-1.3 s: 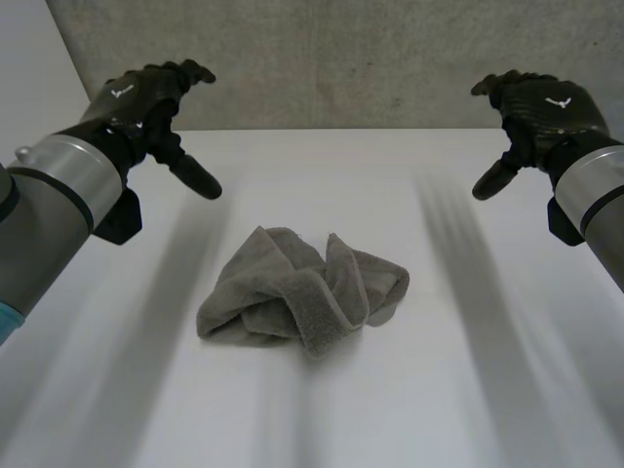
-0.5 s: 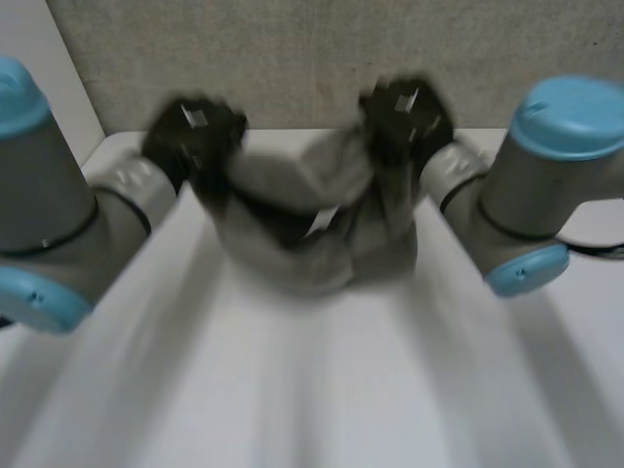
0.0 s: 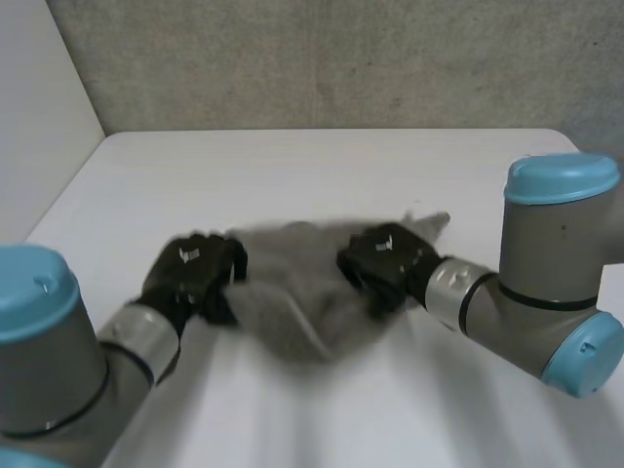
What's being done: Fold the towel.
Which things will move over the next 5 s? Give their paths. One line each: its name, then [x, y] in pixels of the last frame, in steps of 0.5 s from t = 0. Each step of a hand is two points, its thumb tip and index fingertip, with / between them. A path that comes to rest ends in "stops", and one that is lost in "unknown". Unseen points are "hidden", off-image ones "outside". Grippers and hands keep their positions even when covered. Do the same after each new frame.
gray towel: [315, 278] [309, 290] [303, 301] [297, 313] [297, 311] [317, 259] [309, 198] [311, 236] [312, 247] [312, 247] [327, 260]
left robot hand: [229, 320]/[242, 277] [200, 335]/[224, 285] [170, 351]/[206, 293] [140, 367]/[188, 301] [163, 339]/[201, 291] [166, 240]/[192, 198] [166, 216]/[184, 185] [156, 301]/[180, 265] [145, 316]/[168, 282] stops
right robot hand: [377, 313]/[345, 272] [391, 304]/[354, 267] [405, 295]/[363, 261] [418, 287]/[372, 255] [419, 275]/[375, 244] [449, 193]/[411, 148] [461, 195]/[425, 151] [465, 273]/[431, 235] [472, 284]/[436, 242] [477, 277]/[441, 233] [471, 285]/[435, 224]

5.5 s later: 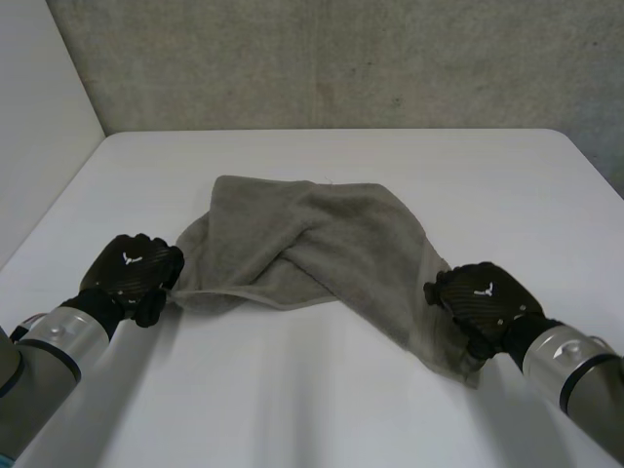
gray towel: [331, 263] [331, 263] [331, 263] [331, 263] [331, 263] [323, 255] [314, 243] [311, 287] [322, 24] [312, 213] [316, 231]
left robot hand: [146, 322]/[171, 286] [148, 324]/[173, 288] [149, 327]/[174, 290] [150, 328]/[174, 291] [150, 330]/[175, 292] [152, 330]/[176, 293] [98, 217]/[122, 176] [137, 240]/[157, 215] outside [158, 279]/[178, 242] [119, 274]/[137, 235]
right robot hand: [474, 355]/[430, 300] [462, 371]/[419, 317] [466, 353]/[433, 311] [465, 359]/[430, 315] [464, 366]/[428, 320] [467, 344]/[437, 304] [513, 197]/[488, 166] [526, 229]/[495, 206] outside [451, 283]/[424, 251] [501, 285]/[474, 255]

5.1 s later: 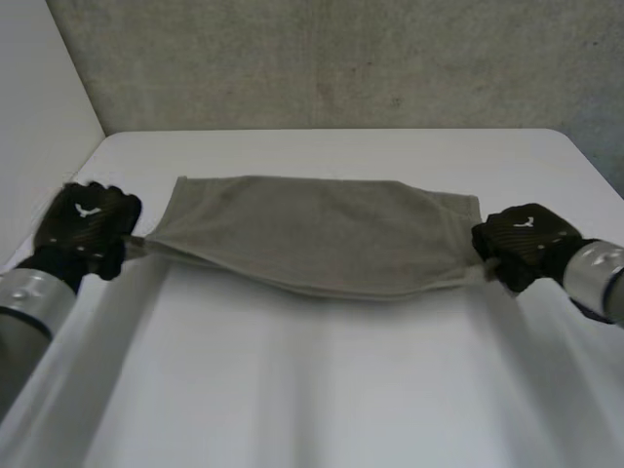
gray towel: [317, 235] [310, 253] [303, 261] [305, 258] [313, 257] [325, 258] [390, 267] [349, 270] [334, 275] stops
left robot hand: [111, 273]/[129, 234] [72, 265]/[95, 227] [154, 237]/[170, 204] [179, 248]/[196, 179] [162, 257]/[177, 180] [166, 266]/[182, 189] [170, 270]/[187, 192] [171, 270]/[189, 191] [202, 275]/[226, 190] [260, 283]/[288, 201] [298, 288]/[329, 209]
right robot hand: [511, 286]/[484, 256] [557, 259]/[525, 233] [500, 240]/[479, 210] [496, 247]/[477, 183] [509, 246]/[487, 180] [519, 265]/[501, 224] [596, 265]/[585, 228] [391, 259]/[354, 211] [404, 275]/[362, 201] [428, 305]/[393, 248] [433, 325]/[403, 285]

